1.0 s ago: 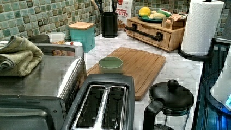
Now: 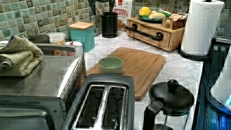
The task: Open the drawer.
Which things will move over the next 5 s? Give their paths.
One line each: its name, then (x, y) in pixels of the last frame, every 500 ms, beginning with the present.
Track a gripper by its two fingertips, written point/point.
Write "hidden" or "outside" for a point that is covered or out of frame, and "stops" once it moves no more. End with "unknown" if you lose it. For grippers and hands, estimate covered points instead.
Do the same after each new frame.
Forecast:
black robot gripper: (95, 15)/(111, 12) (103, 17)/(118, 15) (111, 19)/(126, 19) (119, 21)/(133, 21) (123, 23)/(137, 21) (128, 26)/(140, 22) (132, 35)/(142, 28) (132, 36)/(142, 29) (129, 33)/(139, 27) (129, 37)/(140, 31) (130, 41)/(140, 34)

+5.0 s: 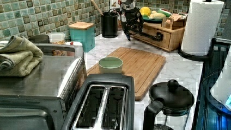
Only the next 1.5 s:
wooden drawer with black handle: (154, 32) (149, 34) (144, 36) (141, 37)
black robot gripper: (130, 41)/(140, 34) (123, 42)/(135, 36) (116, 44)/(129, 37) (111, 45)/(124, 38)

